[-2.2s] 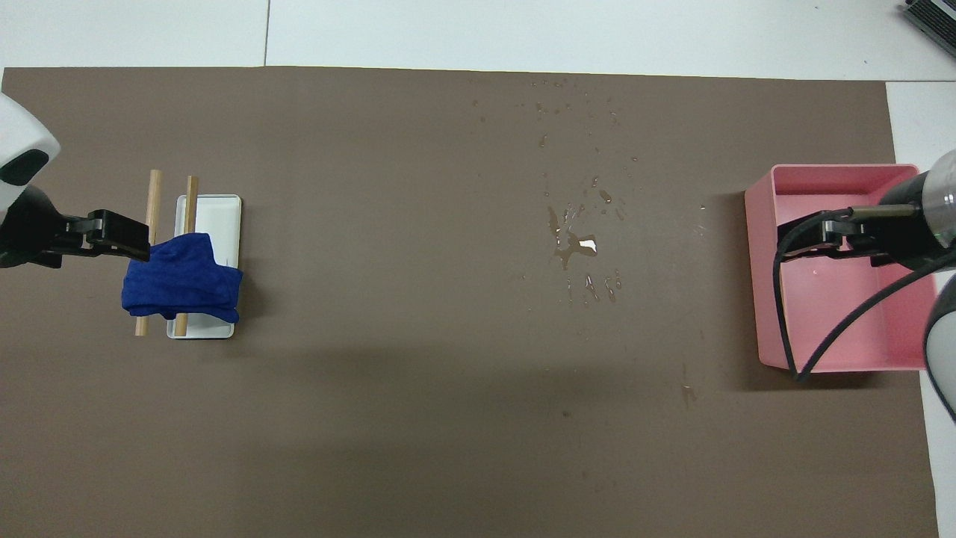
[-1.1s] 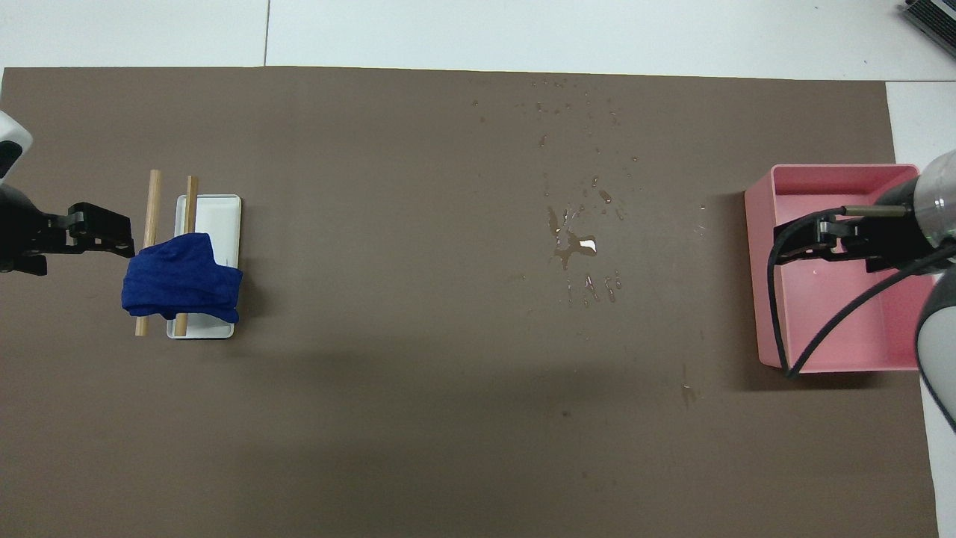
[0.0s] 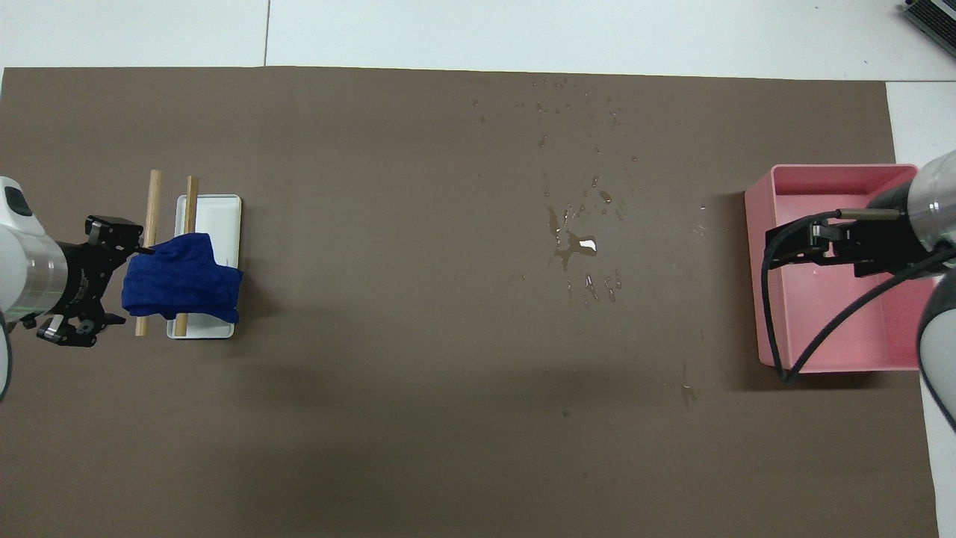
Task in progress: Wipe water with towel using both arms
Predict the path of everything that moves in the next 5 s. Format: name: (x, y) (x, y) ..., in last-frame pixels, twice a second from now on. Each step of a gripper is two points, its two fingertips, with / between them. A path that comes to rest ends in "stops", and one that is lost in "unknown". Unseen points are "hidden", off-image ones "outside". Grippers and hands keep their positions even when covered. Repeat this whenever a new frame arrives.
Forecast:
blue towel: (181, 278) (181, 278) (182, 278) (186, 278) (191, 278) (197, 276) (253, 266) (338, 255) (420, 246) (463, 233) (500, 235)
robot's left gripper: (140, 250)/(113, 314) (140, 246)/(126, 307) (145, 246)/(143, 307) (161, 248)/(157, 308) (168, 262)/(163, 298) (166, 269)/(164, 283) (196, 243)/(193, 256) (318, 249)/(317, 264) (377, 235)/(380, 251) (442, 229)/(449, 245) (483, 234)/(491, 250)
robot's right gripper: (855, 266)/(770, 259) (854, 266)/(770, 259) (854, 266)/(770, 259) (853, 268)/(769, 261) (853, 270)/(769, 263) (853, 271)/(769, 263) (829, 278)/(748, 260) (700, 289)/(636, 237) (582, 295)/(540, 221) (523, 289)/(491, 210) (511, 293)/(478, 215)

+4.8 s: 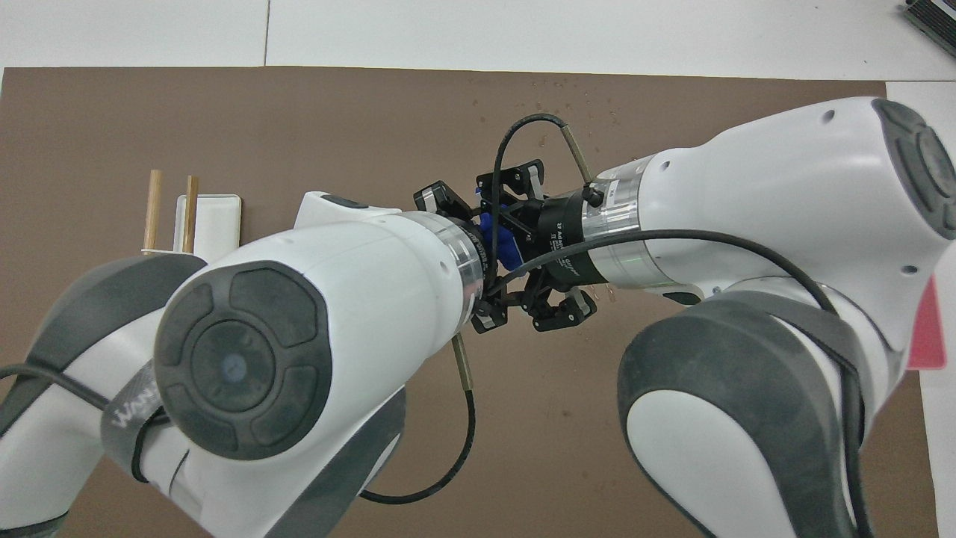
blue towel: (500, 238) (500, 229) (491, 227) (475, 217) (469, 212) (470, 214) (468, 211) (468, 206) (493, 210) (550, 184) (572, 150)
robot's left gripper: (482, 234)/(489, 250) (477, 228)/(484, 244) (449, 215)/(457, 231) (425, 202)/(434, 218) (430, 202)/(438, 219) (431, 203)/(439, 220) (431, 203)/(439, 220) (433, 204)/(441, 221) (428, 192)/(447, 235) (353, 171)/(370, 259) (163, 194)/(134, 274)
robot's right gripper: (504, 296)/(472, 218) (523, 276)/(491, 203) (517, 257)/(495, 212) (506, 229)/(504, 225) (533, 231)/(508, 171) (513, 242)/(487, 160) (480, 228)/(462, 175) (474, 204)/(471, 194) (493, 202)/(490, 192) (579, 164)/(575, 155) (574, 113)/(571, 105)

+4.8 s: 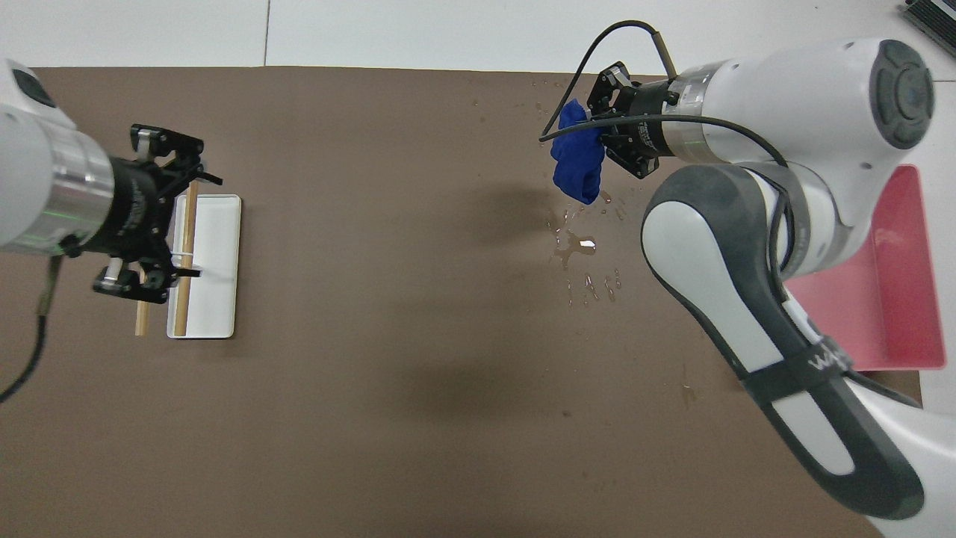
blue towel: (578, 152) (560, 144) (542, 136) (547, 156) (558, 185) (570, 214) (588, 240) (607, 266) (629, 289) (675, 291) (720, 292)
robot's left gripper: (209, 181)/(194, 265) (163, 194)/(134, 274) (163, 194)/(134, 274) (139, 202)/(98, 279) (139, 202)/(98, 279) (136, 206)/(87, 279) (136, 207)/(85, 278) (136, 207)/(85, 278) (134, 211)/(76, 277) stops
robot's right gripper: (584, 131)/(581, 124) (565, 88)/(562, 81) (563, 97)/(560, 92) (578, 144)/(575, 139) (596, 188)/(592, 184) (602, 250)/(598, 245) (598, 299)/(593, 295) (616, 316)/(610, 313) (681, 297)/(675, 295) (761, 272)/(754, 269) (897, 254)/(889, 252)

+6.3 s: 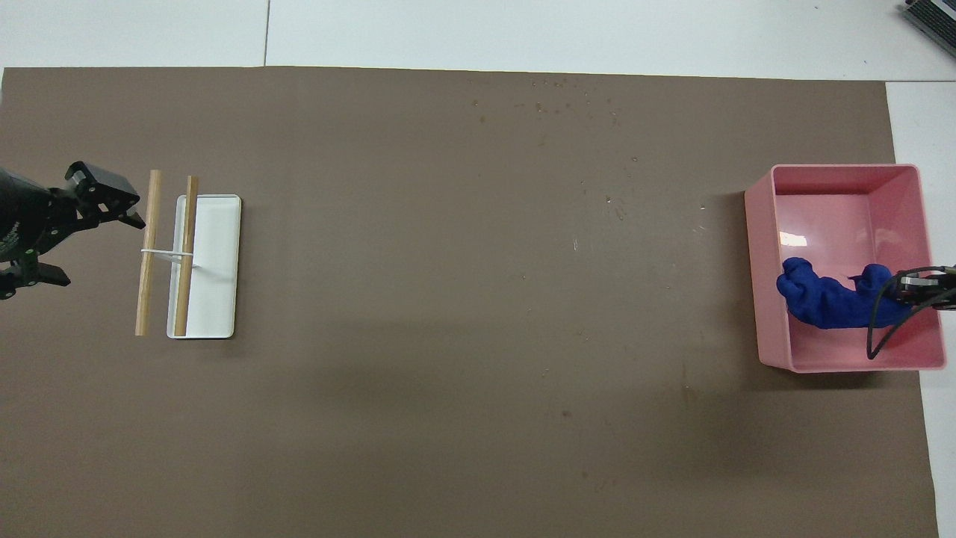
robot's left gripper: (131, 217)/(65, 275) (130, 221)/(58, 273) (130, 221)/(58, 273) (129, 224)/(53, 270) (128, 225)/(51, 270) (128, 225)/(51, 270) (123, 230)/(42, 266) (123, 230)/(42, 266) (119, 233)/(35, 263) stops
robot's right gripper: (892, 301)/(885, 299) (886, 304)/(879, 302) (893, 309)/(882, 306) (934, 285)/(871, 278) (898, 273)/(822, 266) (863, 261)/(778, 252) (900, 252)/(810, 239) (913, 264)/(823, 254) (907, 268)/(819, 259) (900, 272)/(812, 264) (899, 274)/(812, 266)

